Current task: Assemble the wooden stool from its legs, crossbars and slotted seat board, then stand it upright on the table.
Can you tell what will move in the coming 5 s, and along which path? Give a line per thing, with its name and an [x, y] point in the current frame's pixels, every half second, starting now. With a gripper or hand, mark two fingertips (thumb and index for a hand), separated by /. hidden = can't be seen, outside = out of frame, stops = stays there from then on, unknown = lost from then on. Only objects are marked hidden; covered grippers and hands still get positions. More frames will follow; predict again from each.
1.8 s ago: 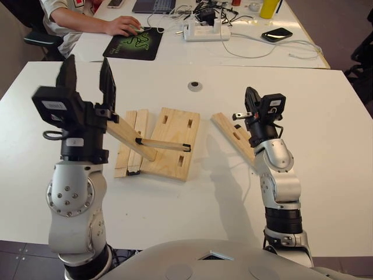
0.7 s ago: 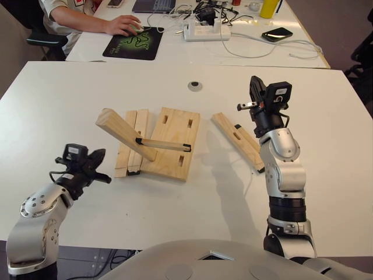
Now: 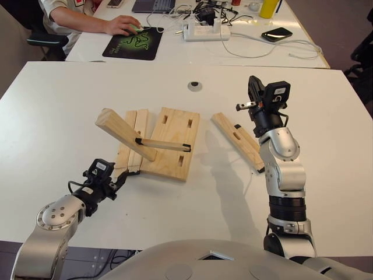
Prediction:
plain wooden leg: [125, 143] [125, 142] [123, 137] [122, 135] [122, 135] [121, 134] [116, 118] [109, 51] [146, 16] [175, 12] [196, 16]
left gripper: [120, 171]/[128, 171] [100, 167]/[125, 177] [90, 161]/[116, 170] [84, 159]/[112, 168] [94, 152]/[120, 161] [104, 147]/[124, 153] [104, 134]/[120, 137] [96, 76]/[118, 78] [132, 26]/[160, 27] [159, 25]/[188, 23] [179, 37]/[206, 32]
right gripper: [251, 76]/[255, 77] [251, 76]/[254, 78] [246, 77]/[250, 78] [244, 78]/[248, 79] [242, 80]/[246, 80] [239, 80]/[242, 81] [239, 72]/[243, 73] [246, 35]/[252, 37] [233, 6]/[246, 6] [217, 0]/[235, 0] [204, 0]/[224, 0]

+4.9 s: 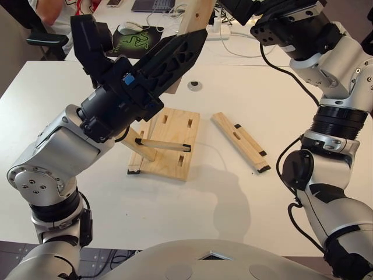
slotted wooden seat board: [171, 143] [171, 143] [171, 143] [171, 143] [171, 143] [171, 143] [171, 143] [168, 144] [165, 144] [164, 144] [162, 142]
plain wooden leg: [127, 136] [127, 136] [127, 136] [127, 136] [127, 136] [127, 136] [125, 135] [119, 134] [112, 133] [109, 131] [108, 129]
black-tipped wooden crossbar: [163, 145] [163, 145] [163, 145] [163, 145] [163, 145] [163, 145] [162, 145] [155, 145] [148, 146] [145, 145] [143, 143]
plain wooden leg: [196, 15] [197, 23] [196, 24] [196, 23] [205, 27] [252, 54] [212, 129] [197, 142] [187, 150] [184, 153] [189, 154]
black-tipped wooden leg: [141, 141] [141, 141] [141, 141] [141, 141] [141, 141] [141, 141] [140, 141] [138, 140] [135, 140] stops
left gripper: [179, 35]/[206, 30] [179, 43]/[206, 40] [178, 44]/[204, 40] [175, 42]/[203, 37] [153, 35]/[181, 30] [51, 0]/[79, 0] [97, 16]/[107, 16] [124, 14]/[135, 16] [140, 13]/[151, 18] [144, 22]/[154, 27] [148, 15]/[159, 20]
right gripper: [204, 0]/[224, 0] [205, 0]/[224, 0] [205, 0]/[223, 0] [205, 0]/[222, 0] [208, 14]/[224, 11] [228, 86]/[244, 69] [198, 143]/[213, 130] [183, 152]/[199, 141] [172, 160]/[190, 150] [168, 162]/[188, 152] [172, 159]/[194, 151]
hand on the left: outside outside outside outside [30, 29]/[29, 36] outside [36, 23]/[35, 30] [31, 17]/[30, 24] stops

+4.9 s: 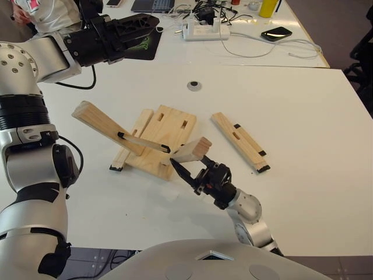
slotted wooden seat board: [163, 142] [161, 142] [160, 148] [161, 154] [166, 154] [167, 151] [171, 145] [174, 135] [178, 126] [181, 119] [184, 115]
plain wooden leg: [108, 129] [105, 128] [104, 139] [104, 149] [112, 152] [116, 150] [123, 143] [132, 131] [138, 120] [141, 111] [145, 108]
black-tipped wooden crossbar: [144, 143] [140, 143] [141, 153] [144, 162] [154, 163] [156, 159] [161, 149] [168, 136] [172, 126] [174, 118] [177, 114]
plain wooden leg: [187, 152] [196, 159] [197, 159] [199, 157] [204, 150] [202, 148] [203, 139] [206, 130] [209, 122] [210, 115] [212, 112]
left gripper: [149, 15]/[159, 20] [146, 13]/[156, 18] [123, 30]/[133, 32] [102, 46]/[110, 45] [88, 58]/[95, 56] [81, 62]/[87, 61] [72, 74]/[76, 71] [66, 77]/[69, 74] [65, 70]/[68, 66] [62, 57]/[68, 53] [63, 53]/[70, 49]
right gripper: [170, 158]/[192, 150] [180, 164]/[199, 155] [182, 168]/[197, 155] [185, 171]/[196, 154] [190, 166]/[201, 149] [188, 163]/[200, 146] [191, 155]/[202, 138] [195, 145]/[206, 129] [197, 137]/[208, 121] [197, 130]/[208, 115] [201, 126]/[211, 111]
hand on the left: [30, 17]/[28, 23] [31, 19]/[29, 24] [31, 18]/[29, 24] [31, 18]/[29, 24] [28, 21]/[29, 27] [32, 31]/[31, 38] [29, 36]/[31, 45] [27, 34]/[29, 45] [22, 30]/[27, 40] [20, 28]/[26, 38] [24, 27]/[29, 37]
hand on the right: outside outside outside [88, 4]/[91, 9] outside outside [75, 6]/[78, 13] stops

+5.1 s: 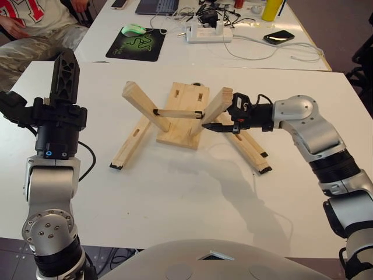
slotted wooden seat board: [184, 115] [198, 134] [195, 134] [196, 134] [197, 134] [196, 134] [195, 134] [195, 134] [191, 134] [190, 135] [188, 135]
plain wooden leg: [146, 107] [168, 127] [163, 126] [164, 126] [165, 126] [163, 126] [162, 126] [160, 125] [156, 120] [152, 119] [150, 119]
black-tipped wooden crossbar: [178, 114] [202, 131] [197, 132] [199, 132] [200, 132] [198, 132] [197, 132] [195, 132] [189, 128] [186, 128] [184, 129]
plain wooden leg: [213, 111] [240, 125] [234, 128] [235, 129] [236, 129] [234, 128] [234, 129] [232, 129] [225, 127] [221, 128] [219, 129]
left gripper: [64, 52]/[71, 48] [67, 49]/[76, 44] [128, 24]/[158, 22] [155, 8]/[196, 10] [136, 25]/[169, 27] [130, 30]/[162, 32] [132, 35]/[163, 38] [142, 53]/[171, 57] [166, 61]/[182, 64] [188, 107]/[196, 106] [194, 118]/[200, 118]
right gripper: [202, 125]/[212, 110] [230, 143]/[237, 126] [231, 173]/[230, 166] [232, 158]/[234, 151] [241, 137]/[244, 123] [246, 133]/[249, 116] [244, 136]/[249, 116] [237, 127]/[244, 110] [228, 124]/[238, 109] [223, 126]/[233, 111] [221, 127]/[231, 112]
hand on the right: [72, 5]/[76, 12] [71, 5]/[75, 10] [65, 4]/[69, 10] stops

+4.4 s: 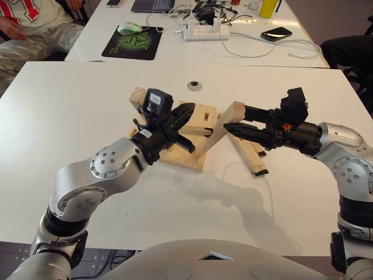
left gripper: [186, 104]/[195, 104] [193, 115]/[200, 115] [197, 118]/[204, 118] [197, 84]/[205, 83] [194, 114]/[199, 115] [191, 119]/[196, 119] [185, 71]/[192, 70] [156, 36]/[164, 35] [113, 32]/[121, 31] [70, 28]/[78, 28] [66, 47]/[74, 46]
right gripper: [223, 125]/[233, 111] [221, 126]/[232, 112] [220, 127]/[230, 112] [219, 126]/[229, 111] [218, 124]/[228, 109] [219, 124]/[229, 109] [219, 123]/[229, 108] [219, 127]/[228, 111] [220, 135]/[226, 118] [221, 142]/[225, 125] [221, 72]/[227, 63]

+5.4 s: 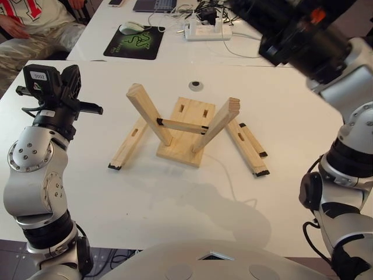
slotted wooden seat board: [186, 131] [186, 131] [187, 130] [188, 128] [188, 126] [191, 119] [191, 119] [191, 121] stops
plain wooden leg: [149, 115] [149, 115] [149, 112] [149, 108] [150, 106] [152, 89] [151, 89] stops
black-tipped wooden crossbar: [182, 126] [182, 126] [181, 125] [180, 122] [181, 120] [174, 106] [173, 106] [169, 106] stops
plain wooden leg: [217, 124] [217, 124] [214, 125] [212, 123] [212, 121] [198, 113] [198, 113] [190, 116] [185, 117] stops
black-tipped wooden leg: [244, 143] [244, 143] [244, 143] [244, 143] [244, 143] [245, 144] [245, 144] [248, 148] [250, 150] stops
left gripper: [71, 66]/[78, 65] [73, 66]/[79, 65] [75, 63]/[81, 62] [76, 60]/[82, 59] [78, 60]/[83, 59] [79, 54]/[85, 54] [82, 55]/[87, 55] [86, 67]/[92, 66] [89, 74]/[94, 73] [143, 128]/[149, 129] [139, 131]/[145, 132]
right gripper: [221, 0]/[228, 0] [243, 0]/[250, 0] [223, 36]/[227, 34] outside [190, 68]/[193, 64] [240, 0]/[247, 0] [213, 80]/[215, 78] [211, 121]/[213, 118] [221, 139]/[224, 136] [216, 130]/[220, 124] [207, 136]/[214, 128]

